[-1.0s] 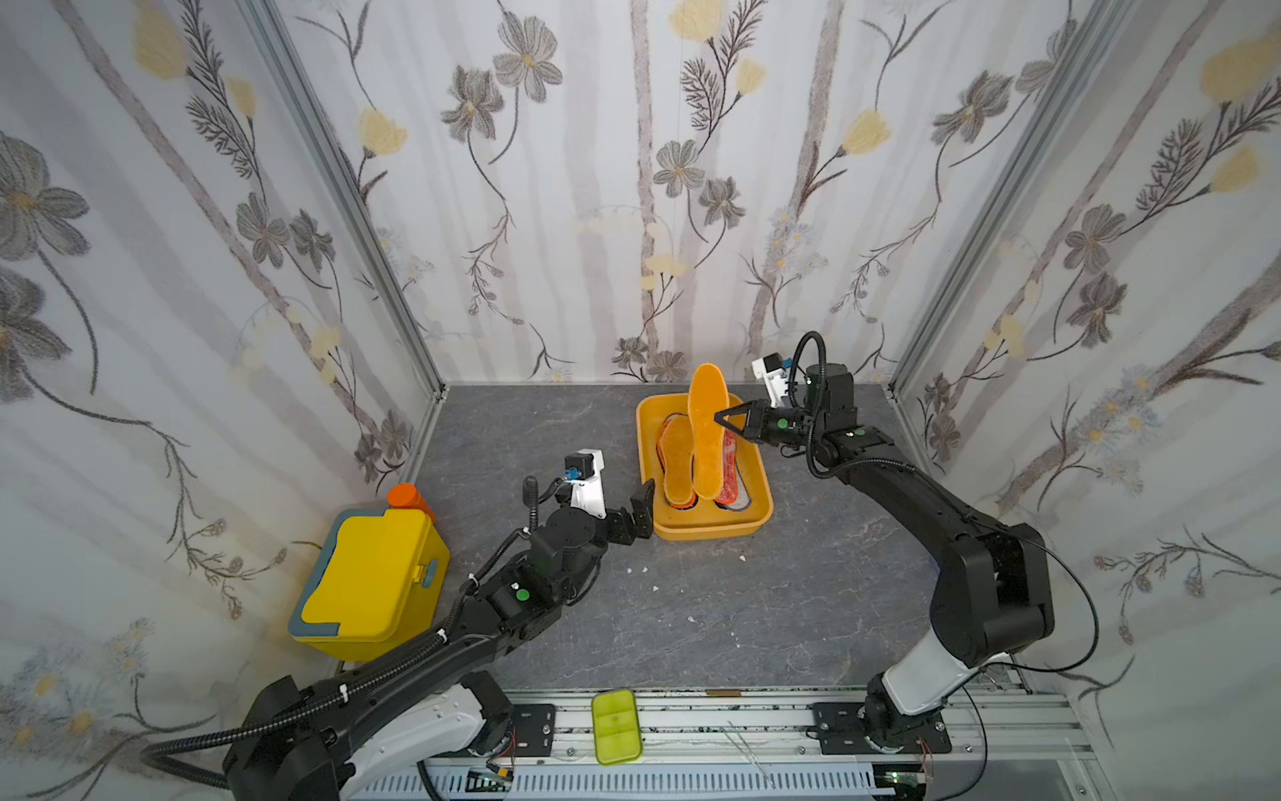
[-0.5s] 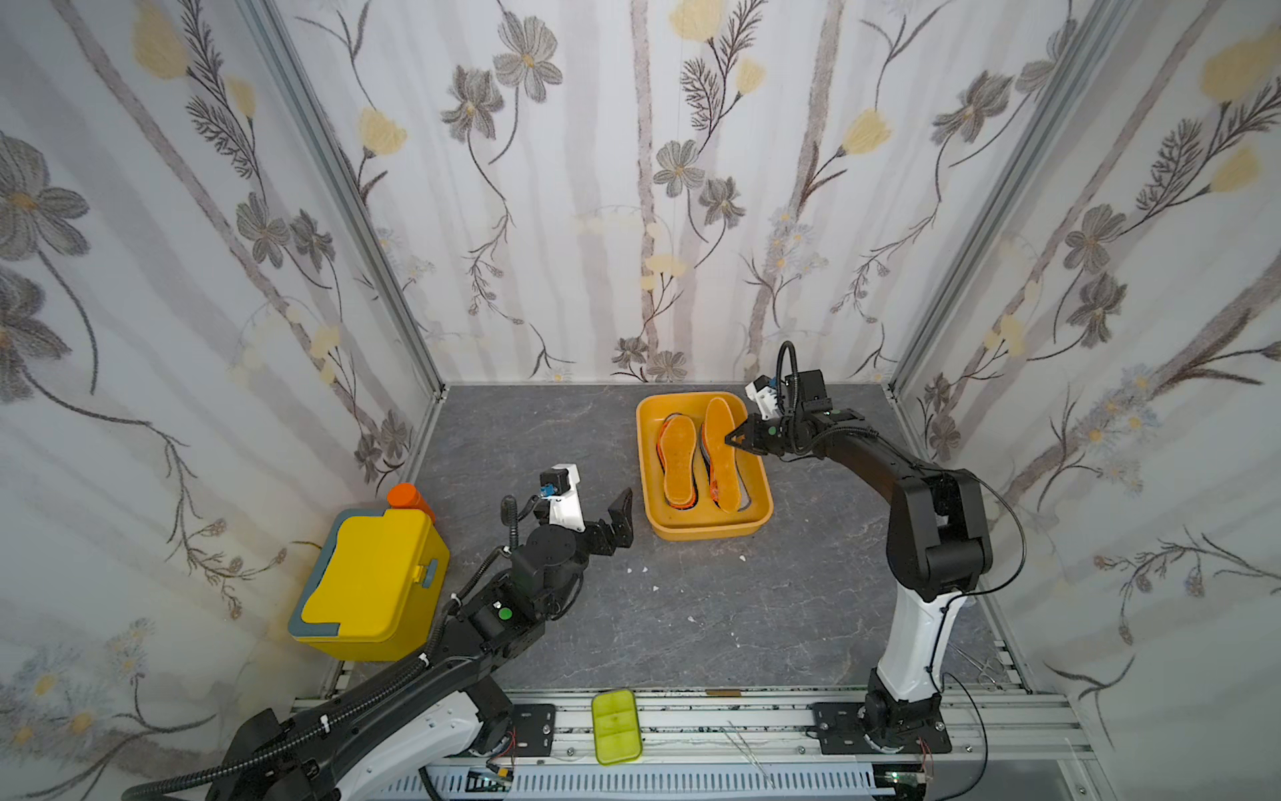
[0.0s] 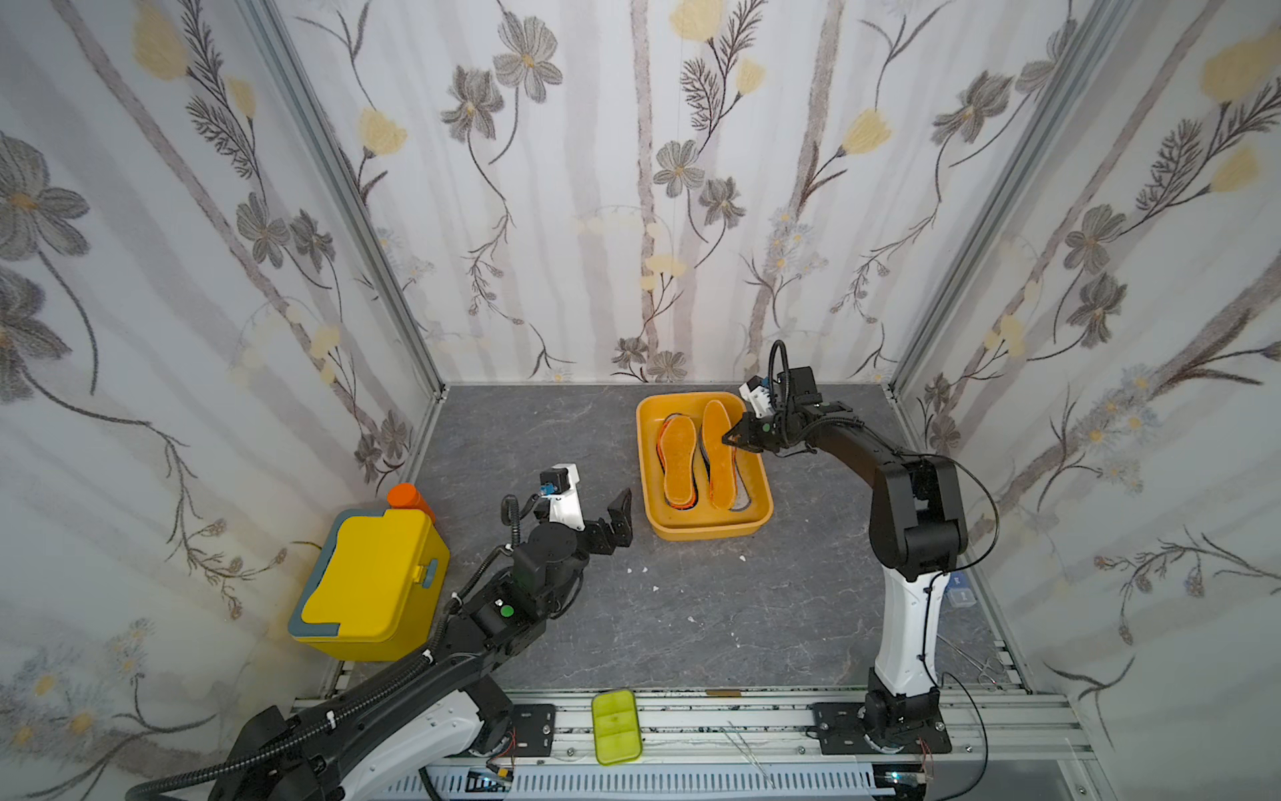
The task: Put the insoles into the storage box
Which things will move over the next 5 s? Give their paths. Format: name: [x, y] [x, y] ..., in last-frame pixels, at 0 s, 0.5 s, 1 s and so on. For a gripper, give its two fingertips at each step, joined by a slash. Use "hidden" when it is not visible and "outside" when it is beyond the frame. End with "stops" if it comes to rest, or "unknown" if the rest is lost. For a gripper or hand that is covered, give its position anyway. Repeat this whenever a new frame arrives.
robot's left gripper: [576, 491]/[629, 492] [578, 491]/[630, 492] [578, 492]/[629, 492] [577, 492]/[628, 493] [576, 495]/[627, 496] [575, 497]/[625, 497] [574, 498]/[624, 498] [572, 498]/[623, 497] [528, 486]/[582, 477] [505, 492]/[559, 484] [482, 502]/[536, 494]
robot's right gripper: [725, 439]/[725, 439] [725, 441]/[726, 441] [727, 434]/[727, 434] [728, 438]/[729, 438] [727, 442]/[728, 442] [726, 441]/[737, 440] [717, 436]/[733, 434] [724, 419]/[743, 417] [756, 394]/[798, 392] [823, 467]/[870, 469] [818, 498]/[865, 500]

